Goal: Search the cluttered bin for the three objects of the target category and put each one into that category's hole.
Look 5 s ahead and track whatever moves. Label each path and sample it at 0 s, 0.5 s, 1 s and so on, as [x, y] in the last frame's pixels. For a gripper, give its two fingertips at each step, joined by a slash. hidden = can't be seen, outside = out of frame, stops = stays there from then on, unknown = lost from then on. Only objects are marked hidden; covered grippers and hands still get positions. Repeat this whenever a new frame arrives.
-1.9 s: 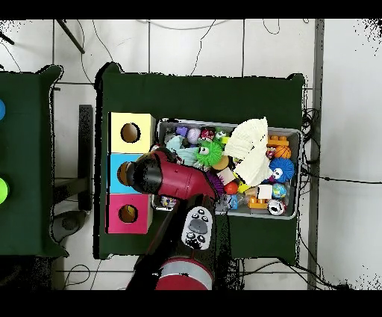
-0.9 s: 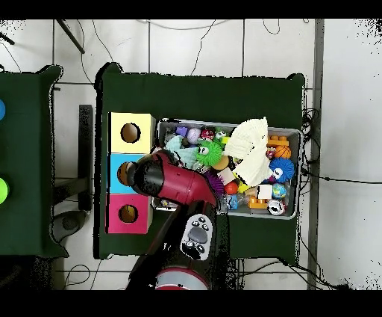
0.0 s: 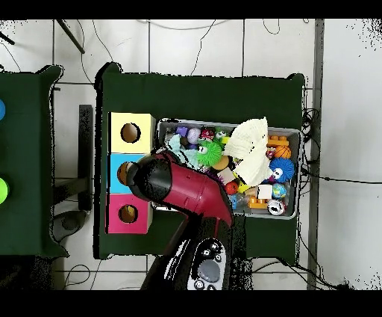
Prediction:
gripper: [174, 151]/[184, 159] [184, 149]/[194, 158] [190, 156]/[199, 165] [175, 169]/[183, 179] [175, 182]/[181, 192] [179, 186]/[184, 196] [173, 193]/[179, 203] [174, 179]/[180, 190] [187, 155]/[192, 165] [189, 136]/[195, 147] [188, 131]/[194, 142]

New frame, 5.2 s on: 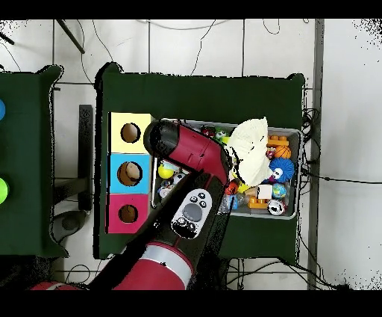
light blue cloth: [180, 154] [180, 154] hidden hidden [179, 154] [179, 154] [177, 156] [177, 158] [177, 161] [175, 163] [180, 161]
gripper: [188, 132]/[194, 142] [188, 131]/[194, 142] [182, 139]/[188, 150] [186, 148]/[192, 159] [194, 146]/[200, 156] [194, 149]/[200, 159] [185, 161]/[190, 171] [190, 174]/[190, 174] [186, 176]/[186, 176] [177, 187]/[177, 187] [183, 180]/[183, 180]

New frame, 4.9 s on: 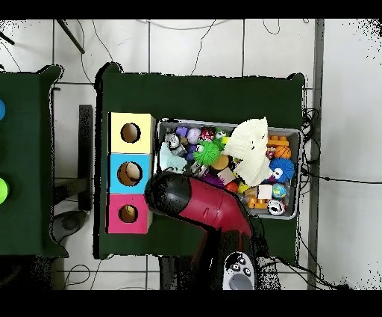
light blue cloth: [173, 163] [197, 159] [215, 156] stops
gripper: [178, 184]/[178, 184] [206, 171]/[206, 171] [237, 167]/[237, 167] [229, 158]/[237, 169] [220, 154]/[229, 165] [209, 148]/[218, 159] [197, 138]/[206, 147] [187, 157]/[195, 165] [178, 179]/[187, 186] [175, 186]/[183, 193] [176, 187]/[185, 194]

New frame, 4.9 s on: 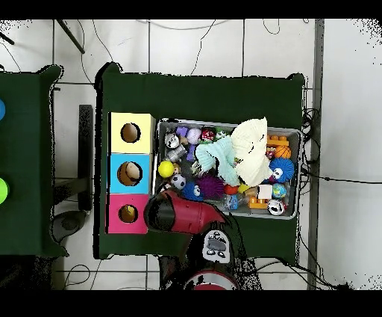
gripper: [176, 187]/[185, 194] [180, 185]/[189, 193] [190, 167]/[199, 175] [195, 149]/[203, 157] [179, 151]/[187, 159] [169, 161]/[177, 170] [171, 163]/[178, 172] [174, 162]/[181, 171] [180, 167]/[187, 175] [195, 178]/[202, 187] [193, 180]/[200, 189]

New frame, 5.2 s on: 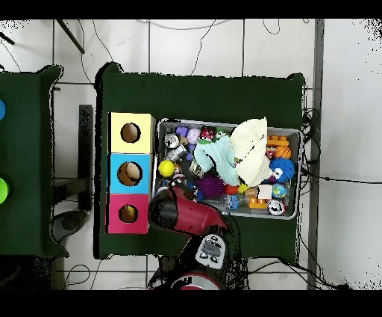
gripper: [188, 181]/[196, 189] [186, 180]/[193, 188] [190, 171]/[197, 179] [190, 170]/[197, 177] [187, 170]/[194, 178] [181, 166]/[190, 173] [180, 162]/[188, 170] [179, 159]/[188, 166] [179, 156]/[187, 164] stops

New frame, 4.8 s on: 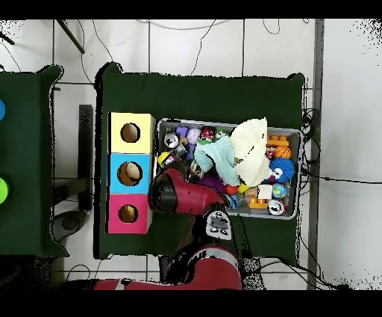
yellow ball: [165, 160] [166, 168] stops
small soccer ball: hidden hidden [180, 181] [180, 180] [182, 179] [183, 178] [183, 177] [183, 176] [183, 175] [186, 168] hidden
gripper: [180, 154]/[188, 161] [183, 162]/[192, 170] [190, 176]/[199, 183] [184, 188]/[194, 193] [180, 196]/[190, 201] [180, 189]/[190, 194] [179, 187]/[189, 191] [178, 184]/[188, 189] [178, 182]/[188, 187] [179, 174]/[188, 179] [183, 169]/[192, 175]

